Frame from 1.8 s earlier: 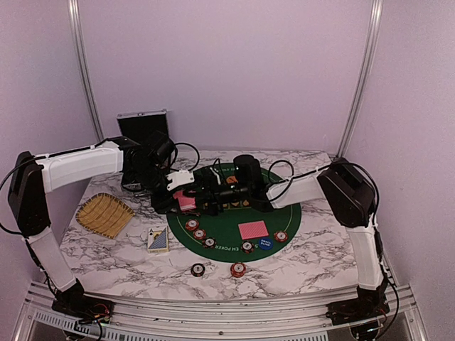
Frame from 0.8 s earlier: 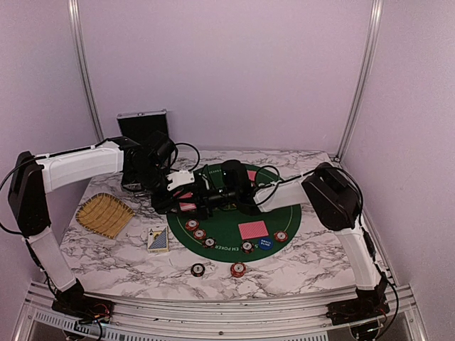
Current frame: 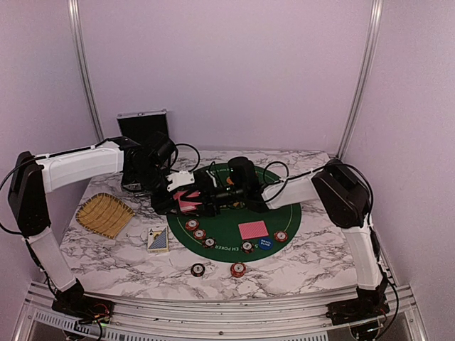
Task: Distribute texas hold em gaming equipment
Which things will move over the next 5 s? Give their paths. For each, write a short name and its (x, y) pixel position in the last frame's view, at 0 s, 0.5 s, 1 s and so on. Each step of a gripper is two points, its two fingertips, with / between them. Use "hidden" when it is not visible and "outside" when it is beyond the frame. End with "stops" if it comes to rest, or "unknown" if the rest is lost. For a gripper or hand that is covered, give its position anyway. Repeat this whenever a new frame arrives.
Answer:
red-backed card deck: (185, 202) (185, 202) (185, 202) (185, 202) (184, 201) (179, 198) (173, 198) stops
red-backed playing card: (188, 199) (188, 198) (188, 198) (188, 198) (195, 194) (209, 184) (206, 180) (191, 181) (185, 192) (184, 193) (185, 196)
robot's left gripper: (177, 199)/(179, 215) (176, 199)/(179, 215) (176, 199)/(179, 215) (176, 198)/(179, 215) (175, 198)/(178, 214) (168, 196)/(171, 212) (163, 195)/(167, 212) stops
robot's right gripper: (182, 198)/(188, 209) (193, 196)/(197, 204) (196, 195)/(198, 199) (196, 197)/(196, 198) (204, 195)/(204, 195) (223, 184)/(223, 184) (216, 179)/(216, 179) (199, 181)/(199, 181) (194, 193)/(194, 194) (190, 190)/(194, 194) (191, 190)/(202, 196)

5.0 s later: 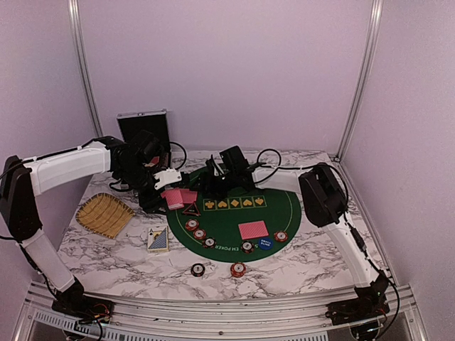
red-backed card deck: (173, 199) (173, 196) (175, 193) (177, 192) (178, 191) (179, 192) stops
red-backed playing card: (173, 198) (173, 195) (175, 192) (177, 190) (178, 190) (179, 190) (181, 191) (182, 192) stops
robot's left gripper: (164, 197)/(167, 213) (165, 194)/(168, 211) (166, 192)/(170, 208) (168, 190)/(172, 206) stops
robot's right gripper: (191, 189)/(203, 196) (199, 184)/(213, 194) (191, 190)/(199, 203) (182, 189)/(190, 202) (172, 191)/(180, 205) (166, 193)/(173, 207) (171, 194)/(177, 204) (177, 192)/(182, 203) (186, 189)/(190, 198) (188, 190)/(190, 195) (192, 191)/(192, 192)

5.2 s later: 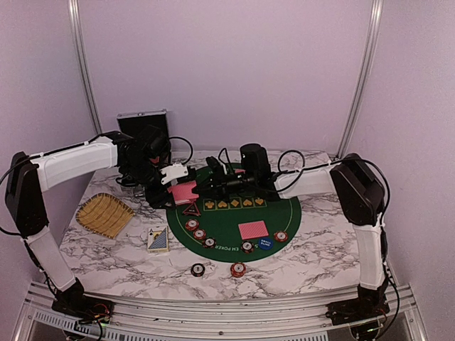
red-backed playing card: (185, 191) (188, 190) (225, 168) (248, 161) (247, 171) (247, 173) (247, 175) (247, 175) (247, 175) hidden hidden
robot's right gripper: (194, 191)/(194, 191) (199, 189)/(199, 189) (233, 172)/(233, 173) (255, 161)/(255, 161) (254, 171)/(255, 171) (255, 173)/(257, 176) (255, 168)/(265, 176) (251, 155)/(268, 165) (220, 186)/(234, 198) (193, 194)/(203, 208) (186, 187)/(194, 202)

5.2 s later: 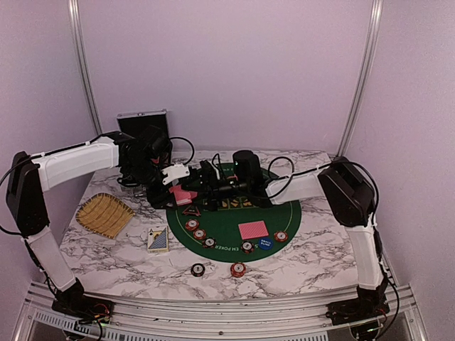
red-backed playing card: (181, 193) (181, 193) (182, 194) (184, 195) (186, 195) (186, 194) (186, 194) (186, 193) (195, 198) (219, 209) (242, 221)
robot's right gripper: (182, 188)/(190, 203) (170, 190)/(178, 205) (167, 194)/(174, 208) (174, 195)/(181, 208) (180, 189)/(187, 203) (187, 187)/(192, 197) (191, 194)/(194, 200) (195, 193)/(196, 194) (198, 195)/(198, 195) (235, 200)/(235, 200) (259, 219)/(259, 219)

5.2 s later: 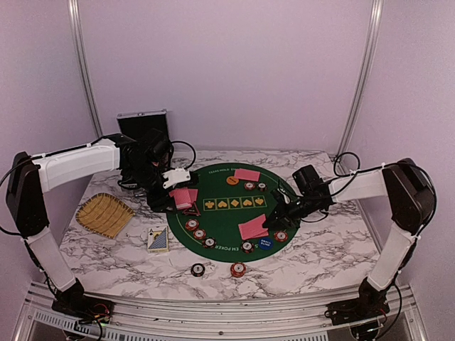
robot's right gripper: (264, 226)/(264, 226) (268, 227)/(273, 229) (261, 201)/(278, 208) (219, 197)/(231, 210) (194, 192)/(205, 206) (185, 192)/(195, 207) (176, 196)/(184, 212) (167, 195)/(175, 211) (166, 196)/(173, 211) (170, 201)/(177, 213) (178, 198)/(184, 207)

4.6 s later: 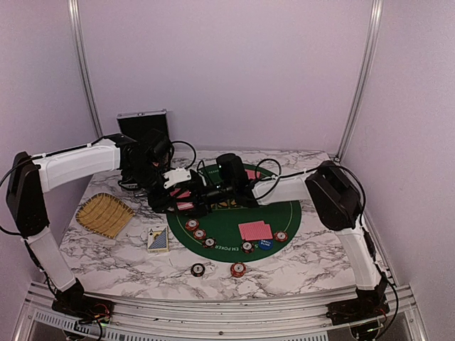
red-backed playing card: (183, 197) (186, 196) (188, 196) (188, 195) (197, 192) (219, 183) (228, 170) (223, 177) (219, 186) (215, 196) (211, 203)
robot's left gripper: (173, 197)/(177, 213) (173, 197)/(177, 213) (173, 197)/(177, 213) (173, 197)/(177, 213) (173, 197)/(176, 213) (169, 199)/(173, 215) (165, 199)/(168, 215) stops
robot's right gripper: (173, 200)/(180, 210) (180, 198)/(186, 207) (189, 193)/(194, 201) (196, 195)/(197, 198) (203, 194)/(203, 194) (228, 188)/(228, 188) (238, 172)/(238, 172) (229, 182)/(229, 182) (231, 181)/(231, 181) (221, 198)/(221, 198) (219, 208)/(219, 206)

